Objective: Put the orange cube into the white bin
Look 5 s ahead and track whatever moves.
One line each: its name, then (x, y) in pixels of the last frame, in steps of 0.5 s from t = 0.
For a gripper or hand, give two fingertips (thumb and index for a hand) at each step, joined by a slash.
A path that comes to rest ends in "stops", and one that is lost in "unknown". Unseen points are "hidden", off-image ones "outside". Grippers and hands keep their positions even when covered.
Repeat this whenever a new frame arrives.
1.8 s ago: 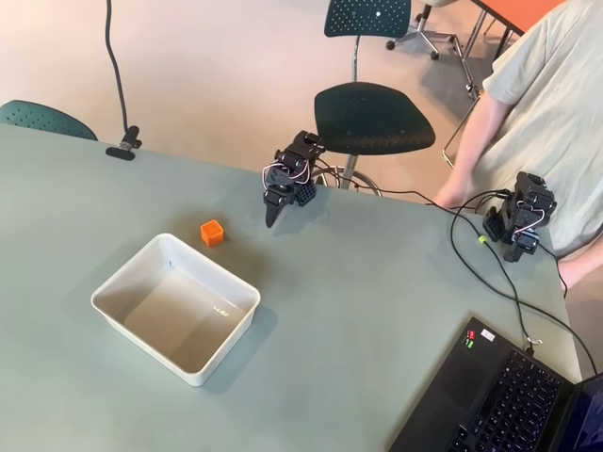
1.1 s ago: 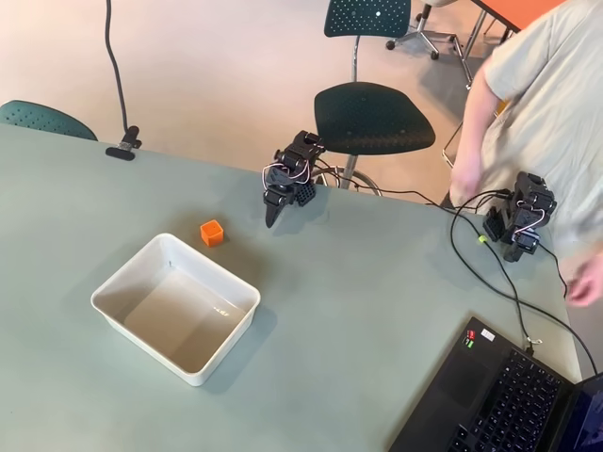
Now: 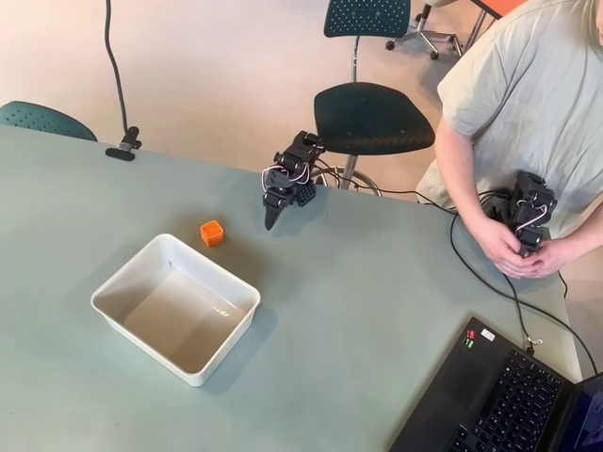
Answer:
black robot gripper: (267, 230)/(269, 230) (229, 196)/(231, 198) (220, 155)/(221, 157) (205, 201)/(208, 202) (193, 213)/(210, 210) (191, 223)/(216, 215) (194, 230)/(220, 219) (191, 234)/(222, 221) (188, 239)/(222, 224) (190, 243)/(223, 226) (187, 244)/(220, 228)
hand on the left: (521, 250)/(536, 261) (514, 211)/(528, 231) (524, 196)/(533, 218) (488, 234)/(513, 247) (472, 246)/(494, 258) (461, 255)/(482, 267) (457, 261)/(475, 272) (452, 266)/(469, 277) (448, 271)/(465, 281) (444, 274)/(461, 284) (441, 274)/(458, 284)
hand on the right: (528, 256)/(505, 266) (504, 237)/(481, 245) (514, 226)/(491, 237) (502, 239)/(486, 249) (489, 249)/(473, 257) (482, 255)/(466, 264) (479, 259)/(463, 269) (477, 263)/(460, 271) (474, 268)/(456, 274) (471, 272)/(453, 277) (468, 272)/(451, 278)

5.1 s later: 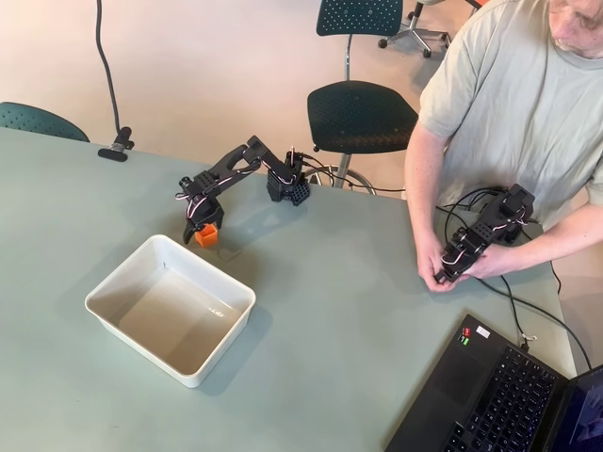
orange cube: (206, 234) (207, 234) (204, 232) (201, 230) (195, 226) (174, 212) (165, 209) (174, 237) (176, 282) (177, 326) (178, 353)
black robot gripper: (186, 244)/(219, 228) (195, 238)/(217, 228) (192, 236)/(213, 226) (188, 233)/(210, 223) (183, 229)/(205, 220) (161, 212)/(185, 206) (150, 207)/(176, 203) (155, 221)/(182, 218) (152, 229)/(177, 233) (148, 237)/(172, 247) (161, 237)/(182, 250)
hand on the left: (440, 274)/(457, 283) (441, 271)/(458, 282) (437, 267)/(455, 278) (432, 262)/(453, 273) (429, 257)/(451, 267) (439, 239)/(456, 253) (469, 237)/(482, 258) (498, 252)/(510, 276) (505, 252)/(515, 275) (512, 252)/(519, 274) (518, 248)/(525, 269)
hand on the right: (467, 272)/(450, 278) (465, 271)/(449, 278) (461, 267)/(445, 274) (457, 263)/(441, 270) (453, 258)/(437, 266) (456, 248)/(442, 257) (474, 252)/(461, 265) (494, 269)/(480, 282) (494, 270)/(480, 283) (493, 271)/(480, 284) (497, 267)/(483, 279)

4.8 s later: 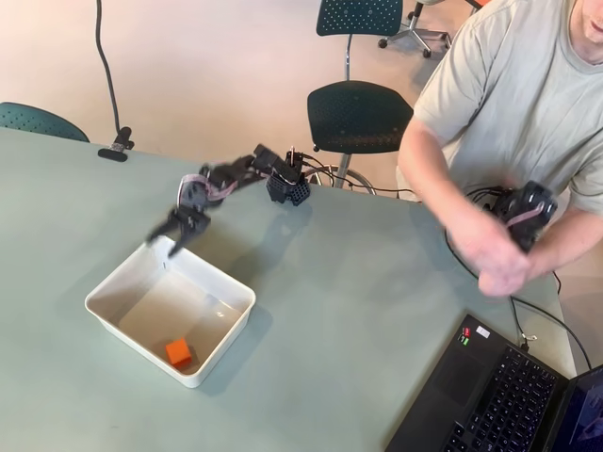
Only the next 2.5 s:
black robot gripper: (146, 242)/(169, 256) (183, 230)/(203, 240) (219, 218)/(237, 224) (244, 212)/(257, 218) (253, 218)/(259, 221) (259, 221)/(262, 222)
hand on the left: (516, 252)/(521, 274) (521, 241)/(532, 262) (525, 231)/(542, 251) (524, 231)/(542, 249) (517, 240)/(532, 257) (512, 244)/(526, 258)
hand on the right: (493, 271)/(480, 284) (504, 261)/(489, 272) (515, 250)/(498, 260) (523, 246)/(504, 254) (524, 248)/(503, 258) (521, 249)/(500, 258)

